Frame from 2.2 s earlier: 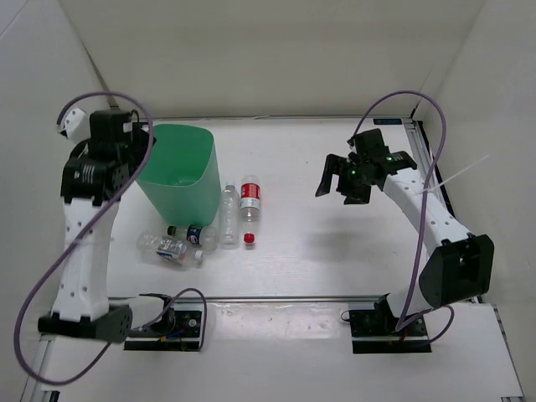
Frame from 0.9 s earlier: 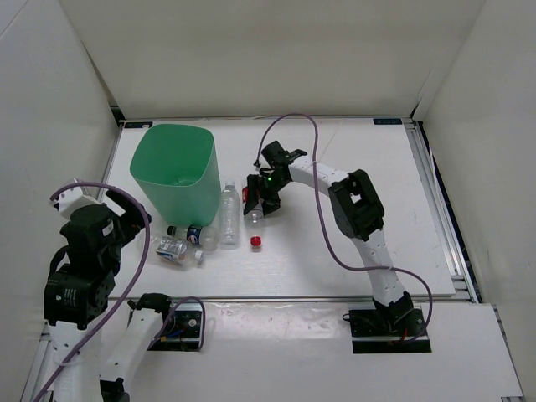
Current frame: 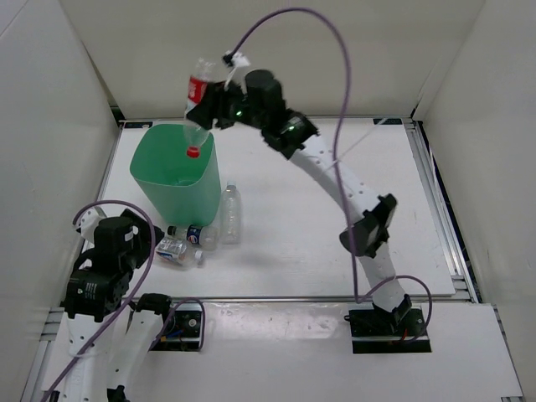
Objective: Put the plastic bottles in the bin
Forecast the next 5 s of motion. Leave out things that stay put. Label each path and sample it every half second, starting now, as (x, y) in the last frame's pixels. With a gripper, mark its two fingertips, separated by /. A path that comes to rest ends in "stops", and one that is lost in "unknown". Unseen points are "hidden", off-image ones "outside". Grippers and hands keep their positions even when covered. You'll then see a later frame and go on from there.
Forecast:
red-label plastic bottle: (198, 107) (182, 147) (178, 163) (179, 165) (181, 167) stops
clear unlabelled plastic bottle: (229, 214) (229, 214) (229, 214) (230, 215) (236, 214) (246, 194) (226, 148) (191, 118) (191, 172) (195, 178) (195, 178)
robot's left gripper: (135, 253)/(157, 227) (139, 246)/(161, 220) (143, 252)/(162, 225) (143, 262)/(161, 234) (143, 268)/(159, 239) (145, 271)/(160, 242) (144, 271)/(159, 242) (152, 276)/(169, 248) (165, 261)/(179, 233) (169, 268)/(179, 240) (170, 259)/(173, 248)
robot's right gripper: (187, 117)/(203, 112) (239, 119)/(266, 119) (240, 186)/(259, 194) (226, 211)/(245, 217) (236, 216)/(246, 220) (248, 198)/(257, 201) (242, 134)/(251, 136) (184, 130)/(198, 129) (236, 127)/(262, 117) (252, 164)/(279, 157) (253, 166)/(279, 159)

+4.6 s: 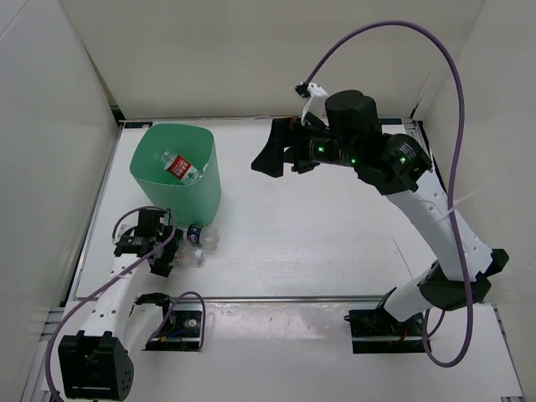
red-label plastic bottle: (183, 169) (183, 168) (183, 168) (183, 168) (183, 168) (183, 168) (183, 166) (193, 164) (216, 162) (225, 161) (225, 161)
plastic bottle with blue-white label: (169, 250) (170, 251) (168, 253) (163, 253) (124, 212) hidden (167, 171) (170, 169) (190, 165) (201, 164) (201, 164)
green plastic bin: (178, 173) (178, 173) (178, 173) (178, 173) (178, 173) (178, 173) (178, 173) (186, 172) (206, 169) (214, 168) (214, 168)
robot's left gripper: (170, 265)/(179, 239) (166, 261)/(172, 242) (163, 264)/(175, 236) (171, 270)/(179, 250) (141, 233)/(146, 211) (133, 155)/(149, 137) (141, 141)/(167, 117) (194, 210)/(205, 182) (192, 204)/(205, 176) (162, 177)/(169, 145) (174, 234)/(176, 206)
robot's right gripper: (253, 166)/(279, 159) (253, 167)/(279, 160) (252, 172)/(277, 165) (259, 173)/(285, 166) (260, 179)/(285, 171) (270, 172)/(294, 168) (306, 145)/(328, 148) (319, 135)/(342, 138) (318, 139)/(342, 141) (312, 138)/(335, 141) (312, 138)/(335, 141)

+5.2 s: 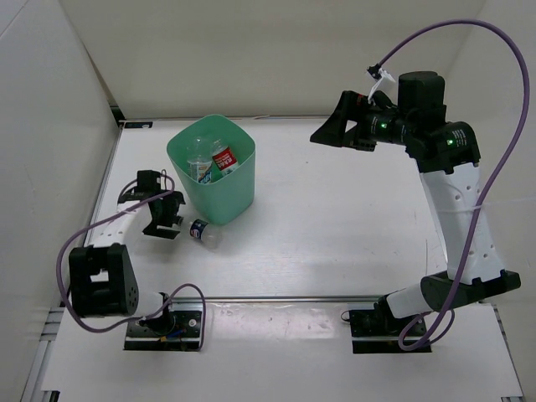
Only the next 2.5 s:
small dark-label bottle with black cap: (199, 230) (201, 231) (202, 232) (172, 185) (201, 137) (230, 147)
robot's left gripper: (177, 231)/(182, 204) (182, 232)/(190, 206) (191, 233)/(199, 214) (158, 193)/(164, 171) (181, 104)/(199, 89) (144, 102)/(177, 82)
robot's right gripper: (312, 138)/(335, 141) (311, 139)/(334, 143) (312, 141)/(336, 145) (313, 140)/(338, 144) (308, 137)/(332, 142) (319, 134)/(346, 140)

